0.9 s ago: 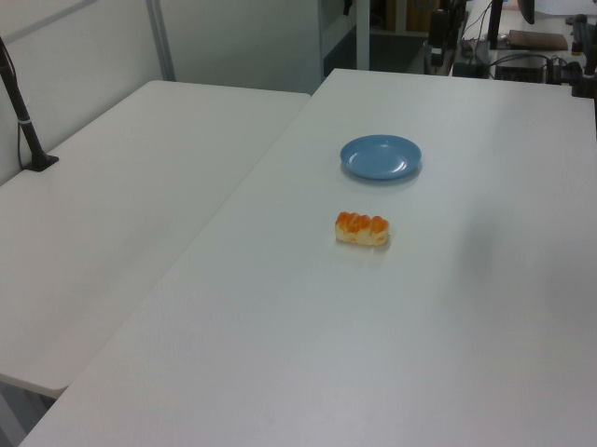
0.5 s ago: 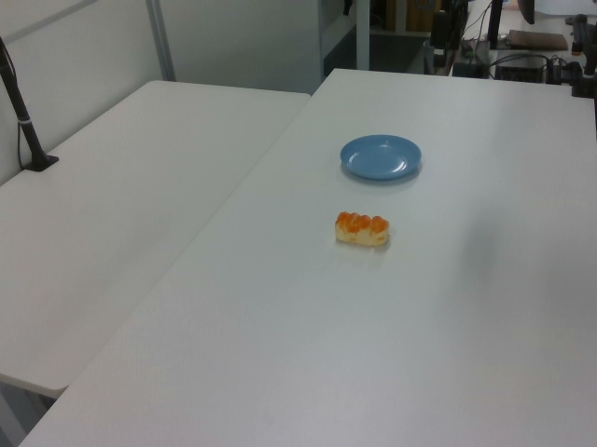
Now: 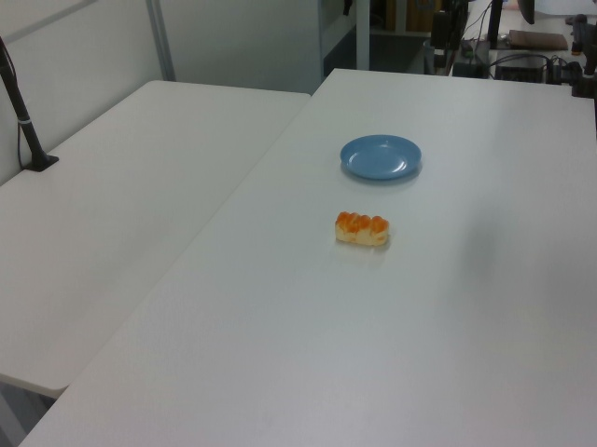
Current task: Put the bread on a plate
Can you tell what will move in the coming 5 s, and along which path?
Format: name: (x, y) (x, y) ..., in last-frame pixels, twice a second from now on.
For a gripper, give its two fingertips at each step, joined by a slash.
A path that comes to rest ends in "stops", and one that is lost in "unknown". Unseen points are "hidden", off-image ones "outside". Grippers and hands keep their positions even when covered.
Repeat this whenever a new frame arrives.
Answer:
bread with orange top: (362, 229) (362, 229) (362, 229) (362, 229) (362, 229) (362, 229) (362, 229) (362, 229) (360, 209) (381, 152) (381, 151)
gripper: (453, 49)/(440, 66) (453, 53)/(440, 70) (443, 70)/(430, 88) (421, 105)/(410, 123) (397, 150)/(388, 170) (380, 184)/(369, 206) (375, 209)/(363, 232) (368, 223)/(360, 237) (366, 202)/(360, 215) (385, 145)/(381, 157) (386, 143)/(383, 154)

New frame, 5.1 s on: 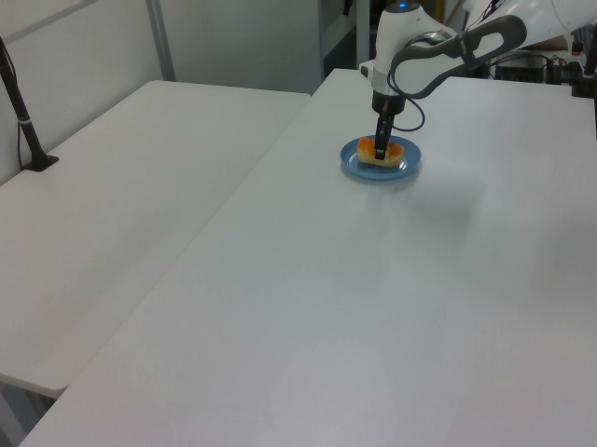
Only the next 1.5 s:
gripper: (385, 147)/(381, 158) (382, 137)/(377, 156) (390, 100)/(379, 119) (436, 55)/(421, 74)

